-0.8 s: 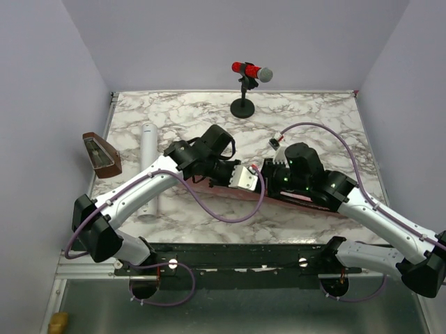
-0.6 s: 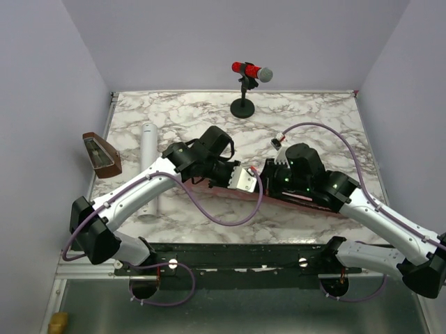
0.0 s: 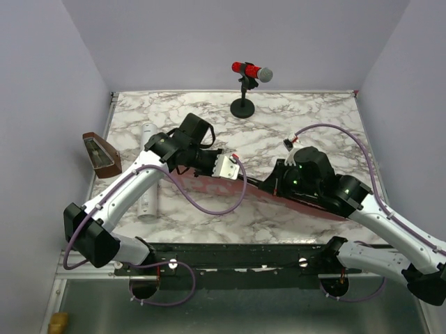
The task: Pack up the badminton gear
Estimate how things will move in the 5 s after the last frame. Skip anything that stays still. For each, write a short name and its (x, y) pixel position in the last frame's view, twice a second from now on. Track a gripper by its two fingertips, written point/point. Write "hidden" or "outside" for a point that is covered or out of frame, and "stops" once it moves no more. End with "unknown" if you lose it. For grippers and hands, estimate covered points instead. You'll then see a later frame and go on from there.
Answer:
pink racket bag: (252, 191) (253, 190) (253, 191) (247, 189) (247, 188) (244, 185) (239, 174) (237, 167) (234, 159) (236, 156) (235, 161)
robot's left gripper: (221, 172)/(221, 172) (218, 162)/(216, 169) (220, 148)/(214, 173) (253, 170)/(241, 194) (253, 184)/(252, 185) (248, 178)/(248, 178) (234, 162)/(234, 162) (220, 146)/(220, 146) (216, 144)/(216, 144) (219, 142)/(219, 142) (225, 150)/(225, 150)
robot's right gripper: (260, 186)/(260, 186) (267, 187)/(267, 187) (272, 195)/(272, 195) (268, 195)/(268, 195) (267, 193)/(267, 193) (273, 187)/(273, 187) (284, 179)/(284, 179) (296, 165)/(296, 165) (332, 169)/(332, 169) (347, 171)/(347, 171) (328, 151)/(349, 160)

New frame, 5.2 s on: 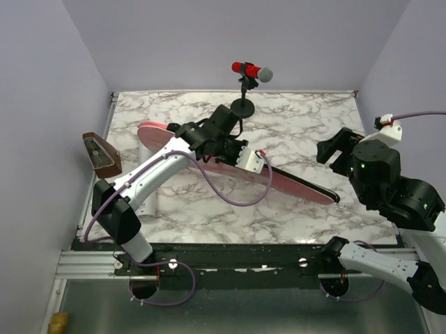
pink racket bag: (233, 164) (244, 149) (248, 157) (247, 167) stops
robot's left gripper: (238, 156)/(238, 156) (253, 140)/(253, 140) (255, 162)/(255, 162) (253, 158)/(252, 181) (222, 138)/(230, 160) (159, 140)/(177, 148) (142, 151)/(163, 153) (140, 149)/(162, 150) stops
robot's right gripper: (322, 142)/(344, 151) (318, 140)/(340, 149) (314, 146)/(336, 154) (308, 151)/(331, 160) (290, 143)/(315, 151) (309, 145)/(326, 160) (323, 161)/(342, 174) (321, 149)/(340, 161) (305, 162)/(326, 166) (308, 151)/(328, 156) (307, 151)/(328, 156)

